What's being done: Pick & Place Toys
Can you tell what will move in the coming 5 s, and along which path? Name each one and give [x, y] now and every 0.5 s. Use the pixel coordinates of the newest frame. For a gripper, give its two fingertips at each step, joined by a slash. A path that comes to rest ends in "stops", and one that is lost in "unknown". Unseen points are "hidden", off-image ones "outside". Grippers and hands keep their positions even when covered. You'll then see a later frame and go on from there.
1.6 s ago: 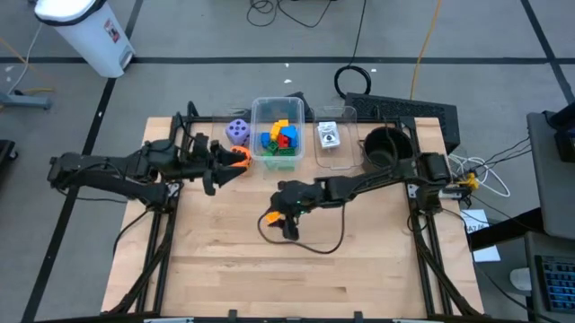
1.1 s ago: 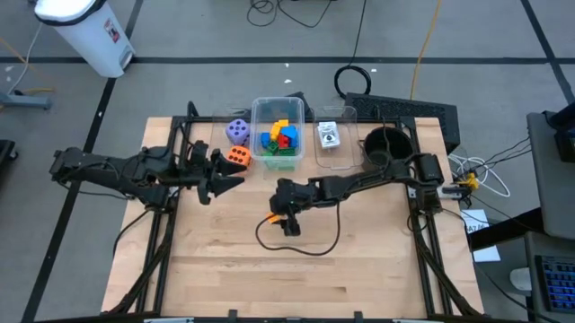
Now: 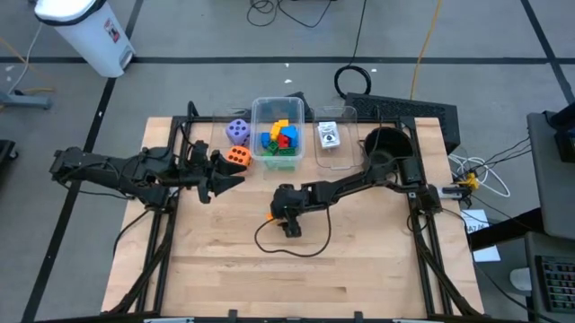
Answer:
yellow toy brick: [275, 214] [268, 203] [261, 192] [253, 181] [250, 174] [249, 161] [250, 159] [250, 156] [257, 145] [265, 133] [275, 121]
robot's left gripper: [248, 169]/[245, 179] [248, 169]/[245, 179] [248, 169]/[246, 180] [242, 148]/[241, 160] [252, 144]/[252, 156] [256, 147]/[256, 159] [255, 144]/[255, 156] [255, 144]/[255, 153] [256, 146]/[255, 153] [254, 131]/[256, 139] [278, 119]/[282, 126]
robot's right gripper: [278, 225]/[276, 209] [276, 225]/[276, 217] [270, 219]/[270, 212] [255, 188]/[256, 182] [251, 178]/[252, 173] [251, 166]/[252, 161] [252, 161]/[252, 156] [252, 160]/[252, 155] [252, 160]/[252, 154] [257, 159]/[255, 151] [290, 184]/[288, 176]

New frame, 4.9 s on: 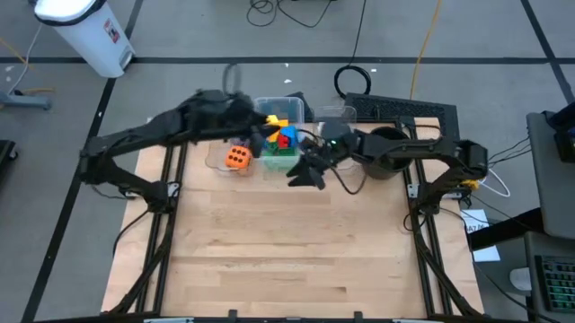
yellow toy brick: [271, 122] [279, 131] [277, 144] [276, 149] stops
robot's left gripper: [275, 120]/[279, 127] [285, 125]/[290, 130] [281, 138]/[286, 143] [279, 142]/[285, 149] [287, 128]/[296, 136] [290, 102]/[294, 109] [232, 123]/[231, 128] [199, 145]/[197, 149] [205, 161]/[205, 162] [220, 170]/[220, 171] [223, 172]/[223, 172]
robot's right gripper: [285, 183]/[283, 175] [326, 178]/[324, 168] [339, 164]/[339, 155] [339, 165]/[339, 155] [339, 164]/[339, 154] [357, 145]/[358, 135] [392, 136]/[395, 127] [372, 147]/[375, 143] [366, 157]/[367, 153] [361, 164]/[365, 156] [361, 164]/[362, 163]

